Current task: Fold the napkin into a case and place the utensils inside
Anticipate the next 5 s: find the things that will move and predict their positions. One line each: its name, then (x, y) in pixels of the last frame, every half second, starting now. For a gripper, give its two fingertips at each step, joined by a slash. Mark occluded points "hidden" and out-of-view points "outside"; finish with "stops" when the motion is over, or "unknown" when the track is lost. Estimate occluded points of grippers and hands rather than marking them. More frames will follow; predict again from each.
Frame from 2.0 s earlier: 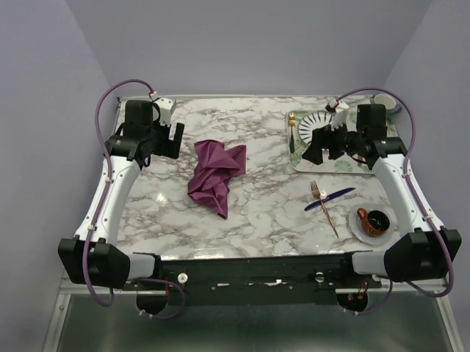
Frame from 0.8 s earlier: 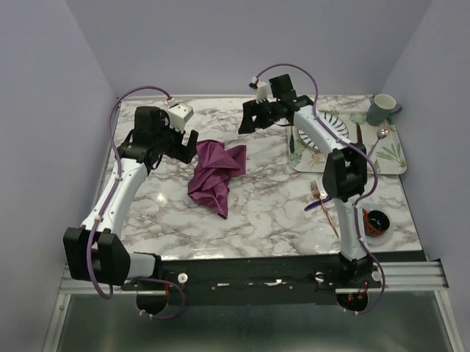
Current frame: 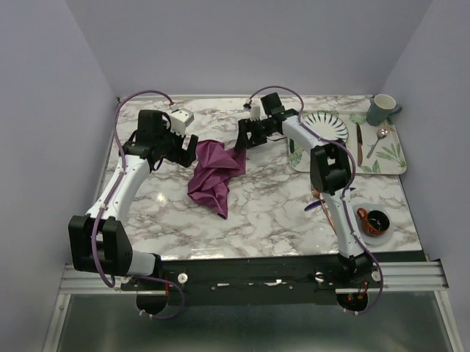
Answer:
purple cloth napkin: (215, 175) (215, 175) (217, 176) (218, 177) (219, 177) (220, 177) (213, 168) (201, 152) (189, 137) (193, 160) (195, 175)
robot's left gripper: (175, 147)/(195, 157) (175, 147)/(194, 156) (198, 155)/(210, 171) (211, 153)/(222, 171) (203, 136)/(215, 153) (211, 147)/(220, 161) (214, 151)/(220, 162) (168, 100)/(168, 100) (143, 151)/(143, 151) (142, 191)/(157, 205) (164, 128)/(179, 132)
robot's right gripper: (234, 151)/(245, 149) (236, 153)/(236, 153) (239, 135)/(239, 135) (242, 148)/(242, 148) (244, 150)/(244, 150) (244, 147)/(244, 147) (244, 147)/(244, 147) (240, 115)/(240, 115) (255, 126)/(255, 126) (269, 180)/(269, 180) (268, 181)/(268, 181)

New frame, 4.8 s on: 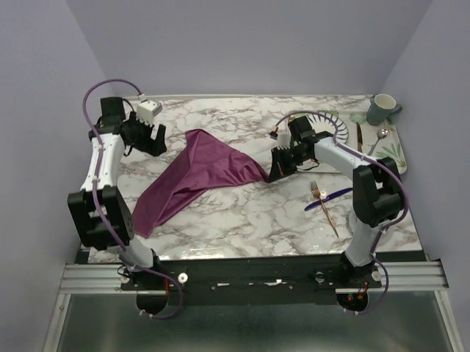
purple cloth napkin: (195, 175) (195, 175) (195, 175) (195, 175) (199, 183) (208, 205) (211, 209) stops
robot's left gripper: (148, 141)/(166, 149) (172, 131)/(187, 131) (179, 133)/(190, 132) (192, 129)/(192, 129) (211, 147)/(211, 147) (241, 231)/(240, 234) (184, 158)/(192, 161) (170, 165)/(178, 167) (173, 163)/(180, 164) (178, 164)/(182, 165) (177, 164)/(177, 164)
robot's right gripper: (269, 182)/(269, 182) (268, 180)/(268, 180) (268, 179)/(268, 179) (265, 168)/(265, 168) (265, 154)/(265, 154) (269, 158)/(269, 158) (269, 161)/(269, 161) (270, 166)/(270, 166) (270, 167)/(270, 167) (271, 167)/(271, 167) (270, 161)/(270, 161)

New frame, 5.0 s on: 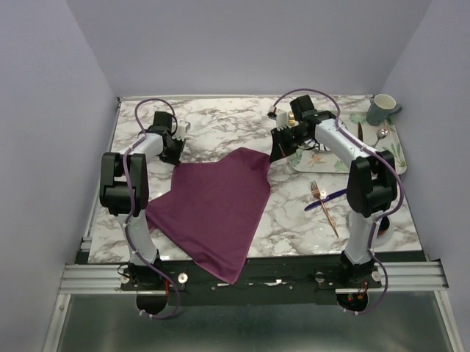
purple cloth napkin: (212, 207) (210, 161) (210, 139) (202, 155) (203, 177) (208, 183) (211, 170) (211, 173) (212, 169) (212, 167) (212, 175)
robot's left gripper: (177, 164)/(177, 164) (146, 108)/(146, 108) (126, 99)/(126, 99) (107, 120)/(107, 120) (106, 100)/(106, 100) (145, 119)/(145, 119) (158, 124)/(158, 124) (153, 130)/(153, 130) (153, 116)/(153, 116) (156, 111)/(156, 111) (153, 125)/(153, 125)
robot's right gripper: (270, 161)/(270, 161) (277, 114)/(277, 114) (295, 96)/(295, 96) (299, 122)/(299, 122) (291, 99)/(291, 99) (270, 112)/(270, 112) (264, 121)/(264, 121) (267, 125)/(267, 125) (269, 105)/(269, 105) (268, 110)/(268, 110) (276, 119)/(276, 119)

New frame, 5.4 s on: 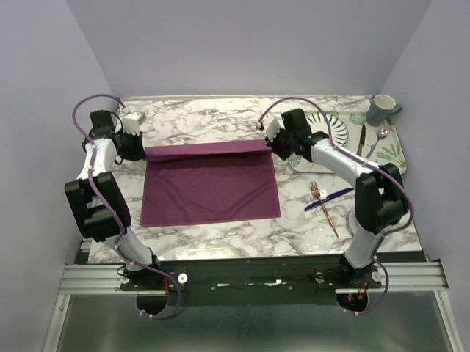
purple cloth napkin: (211, 183) (210, 188) (210, 191) stops
robot's left gripper: (146, 156)/(146, 156) (151, 194)/(151, 194) (145, 191)/(145, 191) (145, 208)/(145, 208) (142, 204)/(142, 204) (147, 219)/(147, 219) (148, 221)/(148, 221) (139, 213)/(150, 223) (142, 204)/(151, 211) (144, 213)/(152, 217) (143, 203)/(151, 206)
robot's right gripper: (274, 152)/(274, 152) (277, 185)/(277, 185) (280, 189)/(280, 189) (278, 206)/(278, 206) (279, 204)/(279, 204) (277, 207)/(277, 207) (278, 211)/(278, 211) (273, 215)/(278, 207) (260, 200)/(265, 193) (258, 204)/(263, 198) (261, 205)/(266, 200)

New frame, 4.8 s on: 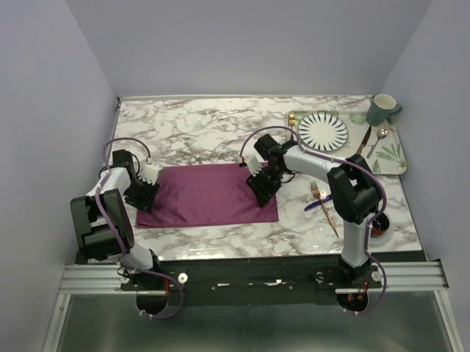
robot's left gripper: (143, 208)/(151, 211) (144, 192)/(153, 196) (143, 161)/(163, 168) (167, 135)/(185, 138) (205, 160)/(216, 154) (198, 161)/(206, 152) (177, 159)/(183, 149) (170, 162)/(176, 151) (170, 162)/(176, 152) (166, 156)/(176, 148) (156, 165)/(173, 170)
robot's right gripper: (260, 207)/(265, 201) (263, 203)/(268, 197) (241, 177)/(253, 165) (220, 140)/(232, 133) (215, 160)/(224, 164) (228, 159)/(235, 169) (231, 157)/(238, 169) (233, 159)/(240, 170) (248, 159)/(253, 171) (244, 161)/(250, 172) (245, 162)/(256, 164)

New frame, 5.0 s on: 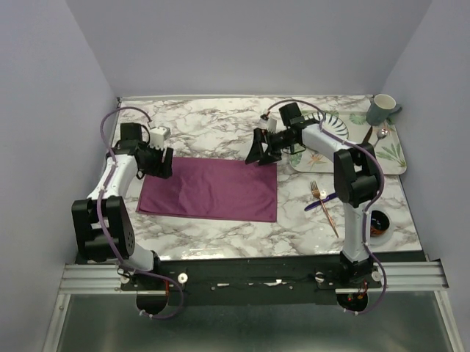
purple cloth napkin: (209, 188) (208, 189) (207, 188) (207, 188) (206, 187) (202, 185) (200, 184) (200, 183) (211, 188) (222, 193) (224, 194)
robot's left gripper: (157, 170)/(172, 174) (160, 187)/(168, 191) (152, 170)/(165, 174) (142, 167)/(153, 167) (145, 170)/(151, 171) (141, 166)/(149, 167) (143, 165)/(147, 166) (147, 162)/(147, 162) (183, 164)/(183, 164) (224, 183)/(224, 183) (243, 186)/(243, 186)
robot's right gripper: (246, 163)/(258, 165) (255, 183)/(269, 181) (257, 187)/(271, 185) (261, 188)/(276, 187) (262, 189)/(278, 189) (262, 189)/(278, 189) (261, 190)/(277, 189) (261, 191)/(276, 191) (261, 195)/(276, 195) (261, 199)/(276, 200) (260, 200)/(275, 202)

